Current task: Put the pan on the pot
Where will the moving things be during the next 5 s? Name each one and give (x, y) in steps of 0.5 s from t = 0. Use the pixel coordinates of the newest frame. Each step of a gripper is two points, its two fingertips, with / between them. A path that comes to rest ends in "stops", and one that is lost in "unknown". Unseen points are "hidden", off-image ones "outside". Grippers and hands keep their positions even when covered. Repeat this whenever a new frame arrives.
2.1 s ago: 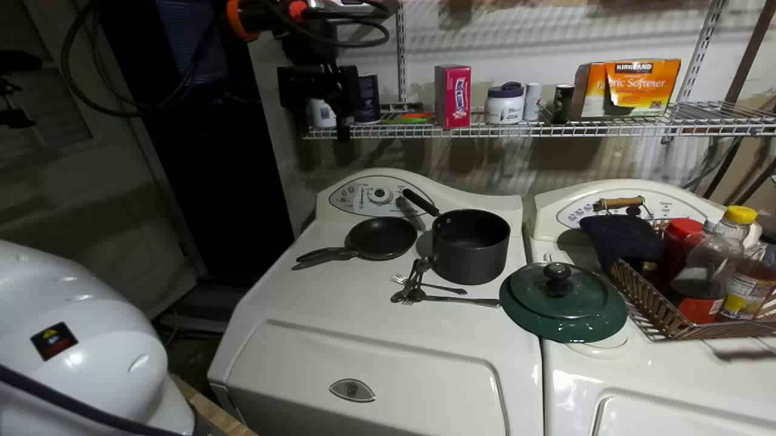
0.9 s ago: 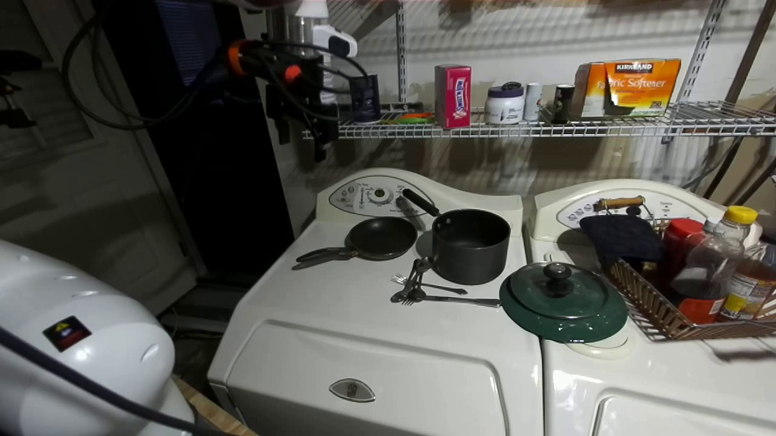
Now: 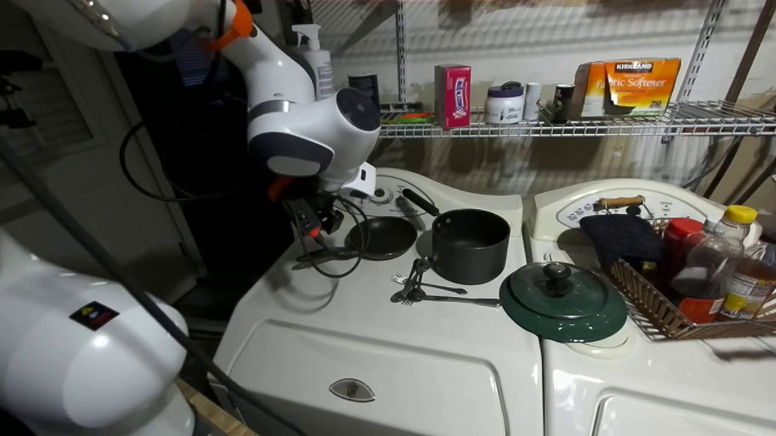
gripper: (319, 229)/(297, 199) (319, 228)/(296, 198) (321, 243)/(309, 209) (333, 262)/(326, 228) (334, 270)/(331, 238) (335, 265)/(334, 238) (330, 257)/(330, 247) (330, 253)/(330, 250) (329, 255)/(329, 250) (328, 262)/(328, 242) (325, 264)/(325, 246)

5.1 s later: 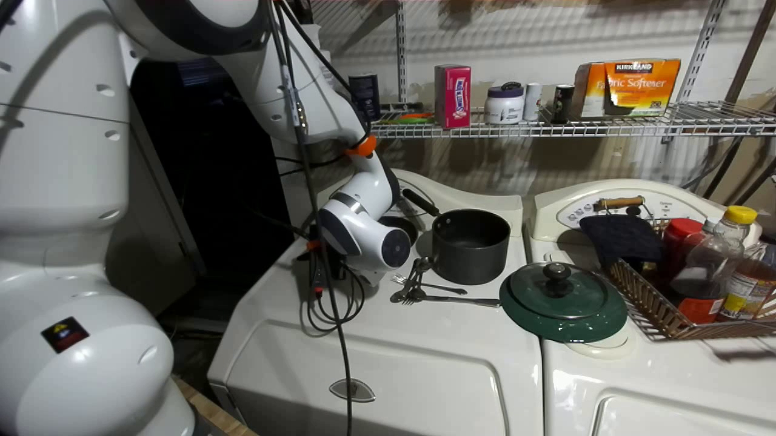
small black frying pan: (369, 240) (369, 240) (369, 240) (369, 240) (369, 240) (366, 237) (359, 233) (352, 233) (348, 237) (349, 240) (352, 244)
gripper: (324, 263)/(324, 245) (326, 258)/(325, 244) (328, 261)/(327, 246) (332, 260)/(331, 246) (332, 257)/(331, 250) (331, 256)/(330, 248) (332, 247)/(331, 240) (329, 242)/(327, 235) (320, 249)/(319, 241) (316, 257)/(315, 249) (317, 257)/(317, 249)

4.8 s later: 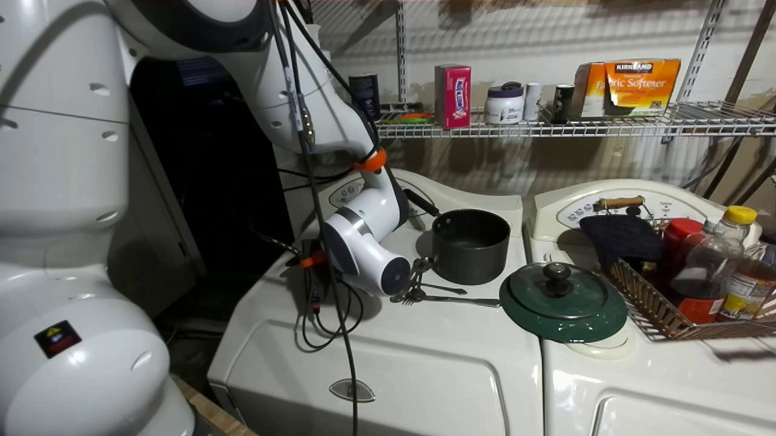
small black frying pan: (352, 243) (352, 245) (352, 247) (352, 247) (353, 247) (353, 245) (355, 229) (356, 213) (372, 199) (395, 192) (420, 197)
gripper: (317, 258)/(316, 250) (318, 260)/(318, 249) (319, 262)/(318, 248) (316, 262)/(315, 251) (314, 263)/(313, 250) (314, 258)/(314, 250) (321, 253)/(319, 245) (320, 237)/(318, 229) (332, 222)/(331, 213) (349, 207)/(349, 197) (370, 203)/(371, 192)

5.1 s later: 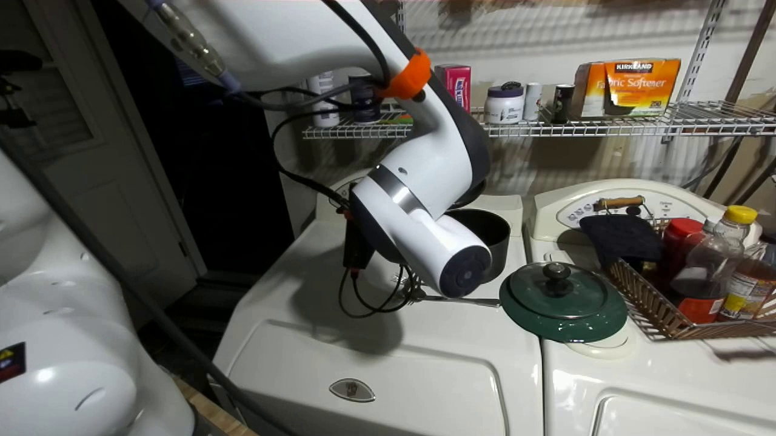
small black frying pan: (427, 200) (435, 206) (443, 212) (450, 218) (455, 221) stops
gripper: (376, 206)/(378, 196) (394, 229)/(396, 219) (405, 232)/(407, 222) (404, 231)/(406, 221) (407, 237)/(409, 227) (408, 237)/(410, 227) (408, 241)/(413, 221) (404, 252)/(413, 215) (404, 258)/(405, 219) (411, 258)/(399, 219) (410, 240)/(386, 207)

